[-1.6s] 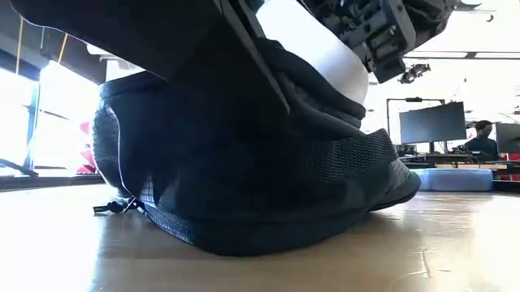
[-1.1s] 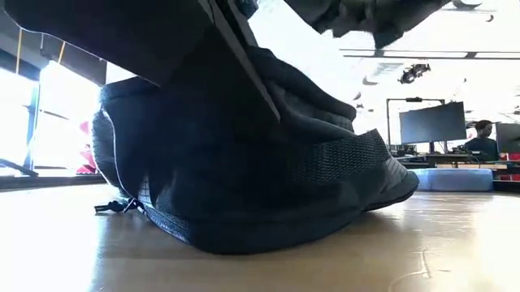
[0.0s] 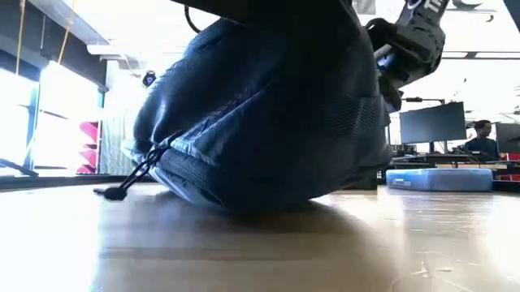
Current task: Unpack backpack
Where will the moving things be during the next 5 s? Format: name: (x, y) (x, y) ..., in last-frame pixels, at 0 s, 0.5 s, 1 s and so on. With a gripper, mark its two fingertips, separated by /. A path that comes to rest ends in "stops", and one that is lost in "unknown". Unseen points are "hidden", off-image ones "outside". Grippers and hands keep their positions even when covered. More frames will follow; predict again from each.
dark navy backpack: (260, 114) (255, 129) (251, 142) (250, 145) (256, 148) (261, 153) (264, 161) (268, 161) (337, 126) (339, 121) (343, 120)
left gripper: (341, 45)/(353, 28) (289, 76)/(304, 60) (247, 103)/(263, 87) (242, 109)/(258, 93) outside (365, 44)/(380, 37) outside outside outside outside outside
right gripper: (309, 114)/(325, 130) outside outside (367, 121)/(396, 141) (401, 114)/(422, 135) (425, 109)/(441, 130) (443, 109)/(459, 131) (448, 107)/(465, 130) outside outside outside

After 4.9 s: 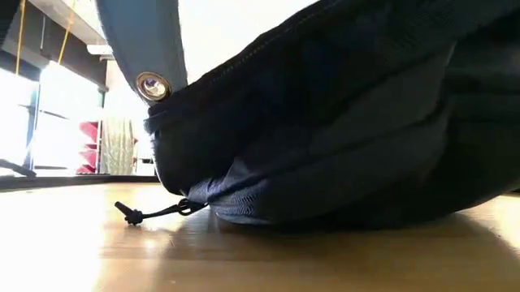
dark navy backpack: (341, 118) (350, 128) (359, 138) (366, 146) (359, 145) (331, 100) (337, 91) (352, 93) (347, 93) (330, 93) (320, 95)
left gripper: outside outside outside (153, 61)/(195, 46) (157, 157)/(199, 140) outside outside outside outside outside outside

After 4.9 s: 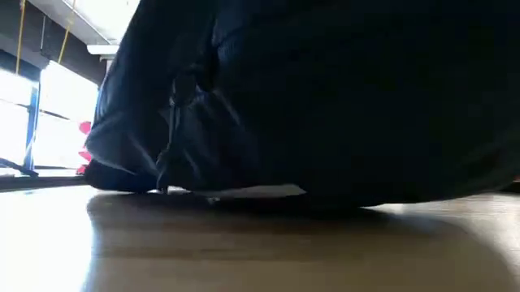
dark navy backpack: (317, 93) (334, 100) (331, 98) (326, 101) (325, 114) (325, 115) (325, 118) (328, 128) (330, 133) (331, 137) (333, 141)
left gripper: outside outside outside outside outside outside outside (268, 134)/(284, 130) (263, 135)/(279, 132) (256, 136)/(272, 135) (249, 138)/(265, 137)

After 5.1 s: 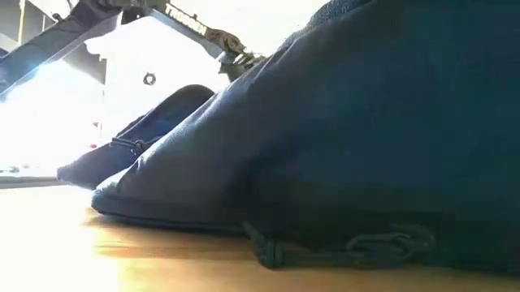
left gripper: (248, 138)/(264, 138) (237, 135)/(253, 135) (226, 132)/(242, 132) (215, 130)/(232, 130) (209, 138)/(227, 136) (203, 145)/(222, 142) (203, 154)/(222, 149) (211, 162)/(227, 158) (199, 158)/(215, 154) (207, 166)/(219, 162) (207, 166)/(219, 162)
right gripper: outside outside outside (305, 122)/(325, 126) (298, 126)/(319, 130) (292, 131)/(313, 135) (288, 134)/(309, 138) (288, 134)/(309, 138) (297, 142)/(317, 146) (297, 142)/(317, 146) (280, 134)/(297, 138)

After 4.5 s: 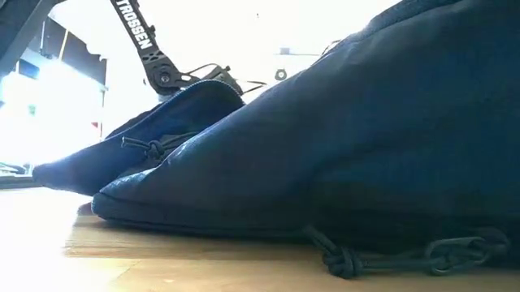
left gripper: (207, 166)/(219, 162) (207, 166)/(219, 162) (207, 166)/(219, 162) (207, 165)/(219, 161) (207, 163)/(219, 159) (204, 159)/(216, 155) (202, 145)/(214, 141) (190, 136)/(204, 132) (173, 129)/(186, 126) (141, 126)/(150, 126) (107, 128)/(117, 129)
right gripper: (297, 142)/(317, 146) (280, 134)/(297, 138) (272, 124)/(288, 128) (263, 114)/(279, 118) (256, 94)/(272, 99) (257, 89)/(272, 93) (283, 72)/(300, 80) (285, 95)/(306, 99) (285, 122)/(310, 121) (307, 122)/(336, 119) (327, 121)/(359, 116)

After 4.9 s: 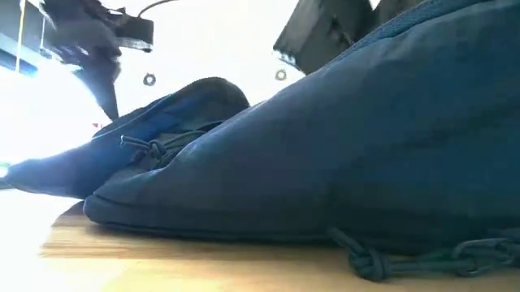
dark navy backpack: (327, 146) (327, 146) (327, 146) (338, 141) (316, 138) (285, 136) (254, 134) (245, 136) (245, 136) (221, 136) (181, 135)
left gripper: (116, 124)/(122, 127) (73, 144)/(100, 138) (29, 165)/(78, 149) (64, 157)/(89, 150) outside outside outside outside outside outside outside
right gripper: (325, 122)/(357, 118) (336, 116)/(367, 110) (347, 111)/(376, 103) (343, 97)/(371, 88) (316, 92)/(347, 87) (285, 91)/(318, 90) (254, 90)/(290, 93) (255, 78)/(326, 90) (293, 98)/(341, 113) (243, 119)/(270, 127) (210, 120)/(234, 130)

